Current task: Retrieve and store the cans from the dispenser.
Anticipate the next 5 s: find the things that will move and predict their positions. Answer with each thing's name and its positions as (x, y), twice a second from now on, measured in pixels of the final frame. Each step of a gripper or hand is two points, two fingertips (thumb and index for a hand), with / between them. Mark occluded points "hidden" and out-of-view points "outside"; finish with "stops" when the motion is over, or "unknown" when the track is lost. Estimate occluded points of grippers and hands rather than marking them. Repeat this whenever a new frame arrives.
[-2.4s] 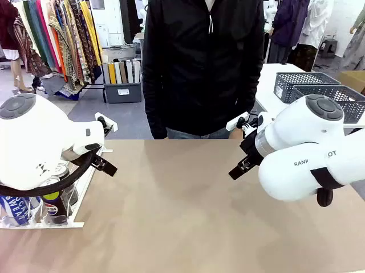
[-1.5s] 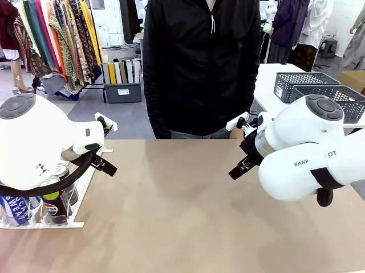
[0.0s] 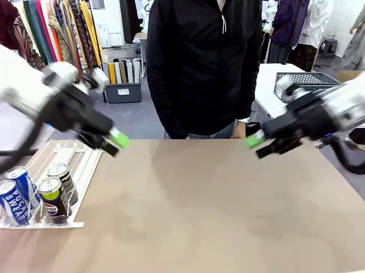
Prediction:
gray perforated plastic basket: (330, 105) (330, 105) (330, 105) (325, 104) (311, 125) (302, 147) (301, 158) (300, 169) (300, 173) stops
hand on the left: (188, 149)/(185, 156) (251, 125)/(254, 132) (315, 102)/(322, 108) (319, 98)/(327, 102) (284, 111)/(289, 118) (253, 121)/(255, 129) (235, 122)/(236, 130) (218, 124)/(217, 131) (166, 140)/(163, 147) (158, 145)/(155, 152) (149, 146)/(146, 153)
hand on the right: (234, 138)/(236, 146) (268, 115)/(273, 117) (303, 92)/(311, 89) (302, 88)/(312, 86) (301, 102)/(312, 102) (296, 115)/(308, 116) (284, 121)/(296, 121) (273, 126)/(285, 126) (236, 136)/(241, 142) (209, 137)/(212, 146) (212, 138)/(215, 146)
robot's left gripper: (123, 146)/(116, 154) outside outside outside outside (3, 143)/outside (37, 192)/(8, 187) (39, 192)/(11, 188) (58, 190)/(28, 187) (62, 198)/(30, 195) (67, 198)/(37, 195)
robot's right gripper: (260, 156)/(250, 143) outside outside stops

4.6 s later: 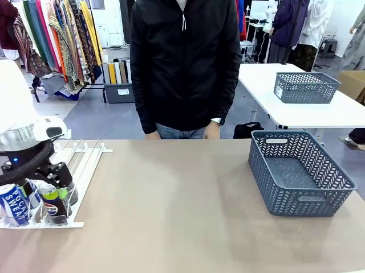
black Pepsi can: (55, 201) (55, 201) (54, 201) (53, 200) (48, 190) (29, 157) (27, 130) (85, 134) (164, 158) (191, 187) (183, 184)
black Pepsi can: (64, 184) (64, 184) (64, 184) (64, 184) (63, 186) (58, 194) (55, 200) stops
hand on the left: (160, 145)/(157, 152) (147, 146)/(143, 154) (153, 147)/(149, 154) (156, 147)/(152, 155) (169, 149)/(165, 156) (177, 149)/(174, 157) (183, 149)/(179, 157) (175, 149)/(172, 156) (169, 148)/(165, 155) (163, 147)/(160, 154) (161, 146)/(158, 153)
hand on the right: (205, 137)/(208, 146) (214, 138)/(217, 146) (216, 138)/(220, 146) (221, 139)/(225, 147) (233, 140)/(237, 148) (246, 142)/(249, 150) (254, 143)/(257, 151) (244, 144)/(247, 151) (235, 143)/(238, 150) (232, 142)/(235, 149) (231, 142)/(234, 149)
robot's left gripper: (62, 198)/(31, 195) (67, 197)/(38, 195) (64, 199)/(43, 197) (63, 199)/(43, 197) (54, 184)/(33, 181) (23, 127)/outside (21, 122)/outside (60, 125)/(37, 124) (182, 161)/(163, 156) (197, 189)/(181, 182) (189, 186)/(173, 178)

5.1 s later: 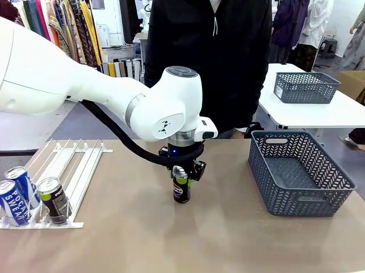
black Pepsi can: (181, 184) (182, 184) (183, 183) (184, 182) (185, 181) (240, 169) (294, 156) stops
hand on the left: (161, 146)/(157, 153) (160, 144)/(157, 152) (166, 149)/(165, 156) (178, 158)/(180, 164) (190, 167)/(195, 172) (246, 156)/(253, 161) (294, 138)/(302, 141) (257, 121)/(262, 119) (167, 140)/(163, 147) (150, 147)/(146, 154) (148, 147)/(145, 154)
hand on the right: (231, 142)/(234, 149) (231, 142)/(234, 149) (232, 141)/(235, 149) (234, 140)/(236, 148) (235, 139)/(238, 147) (238, 140)/(240, 147) (239, 140)/(242, 148) (233, 138)/(236, 146) (218, 138)/(221, 146) (213, 139)/(216, 147) (213, 140)/(216, 148)
robot's left gripper: (189, 186)/(174, 178) (190, 187)/(173, 178) (194, 177)/(169, 167) (186, 131)/(159, 126) (41, 74)/(29, 94) outside outside outside outside outside (44, 190)/(12, 193)

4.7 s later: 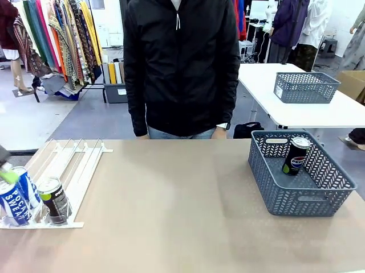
black Pepsi can: (55, 200) (55, 200) (55, 200) (55, 200) (55, 200) (55, 200) (55, 200) (55, 200) (55, 200) (41, 169) (23, 147)
hand on the left: (149, 147)/(145, 154) (148, 147)/(144, 155) (146, 148)/(143, 155) (146, 148)/(142, 156) (158, 150)/(155, 157) (169, 149)/(165, 157) stops
hand on the right: (212, 140)/(216, 148) (213, 140)/(216, 148) (213, 140)/(217, 148) (216, 140)/(219, 148) (227, 140)/(231, 148) (236, 142)/(239, 150) stops
robot's left gripper: (11, 183)/outside (39, 191)/(7, 196) (48, 192)/(19, 194) (69, 198)/(40, 197) (67, 196)/(38, 195) (68, 197)/(38, 196) (68, 195)/(38, 194) (68, 197)/(40, 197) (65, 198)/(44, 197) (57, 178)/(36, 178) (24, 129)/outside

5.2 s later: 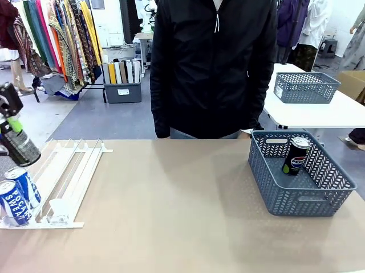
black Pepsi can: (15, 142) (21, 139) (129, 148) (172, 164) (177, 176) (179, 181) (180, 181) (180, 181) (188, 177) (234, 165) (285, 158)
hand on the left: (170, 149)/(167, 156) (170, 149)/(167, 156) (170, 149)/(167, 156) (170, 149)/(167, 156) (170, 149)/(166, 156) (169, 149)/(165, 156) (168, 144)/(165, 151) (186, 126)/(182, 132) (196, 147)/(190, 154) (242, 146)/(237, 154) (277, 130)/(276, 139)
robot's left gripper: (19, 133)/outside (27, 133)/(2, 137) (143, 146)/(124, 144) (186, 164)/(170, 158) (184, 178)/(168, 171) (187, 182)/(171, 176) (192, 171)/(168, 163) (168, 111)/(140, 111) (28, 85)/(13, 109) outside outside

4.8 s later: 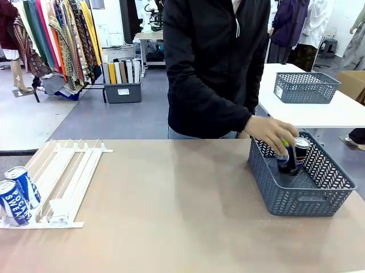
gray perforated plastic basket: (300, 173) (300, 173) (300, 173) (300, 173) (300, 173) (300, 173) (300, 173) (315, 149) (331, 121) (322, 107) (330, 105)
black Pepsi can: (296, 156) (296, 156) (296, 156) (296, 156) (296, 156) (296, 156) (296, 156) (307, 133) (319, 109) (308, 101) (319, 99)
black Pepsi can: (286, 155) (283, 163) (282, 166) (282, 166) (282, 166) (282, 166) (282, 166) (306, 143) (333, 117) (325, 106) (336, 104)
hand on the left: (297, 135)/(294, 144) (247, 124)/(247, 131) (190, 133)/(189, 140) (151, 147)/(147, 155) (166, 146)/(162, 155) (213, 141)/(209, 154) (261, 135)/(257, 152) (289, 125)/(291, 136) (323, 112)/(329, 117) (326, 102)/(332, 106) (339, 100)/(344, 104)
hand on the right: (239, 140)/(242, 148) (236, 139)/(239, 147) (225, 140)/(228, 148) (216, 140)/(219, 148) (234, 139)/(239, 148) (278, 137)/(285, 146) (322, 134)/(331, 145) (320, 114)/(330, 118) (317, 93)/(326, 92) (301, 90)/(304, 87) (308, 87)/(312, 84)
robot's left gripper: outside outside outside outside outside (8, 177)/outside (10, 183)/outside (17, 189)/outside (20, 199)/outside (23, 200)/outside (21, 201)/(3, 200)

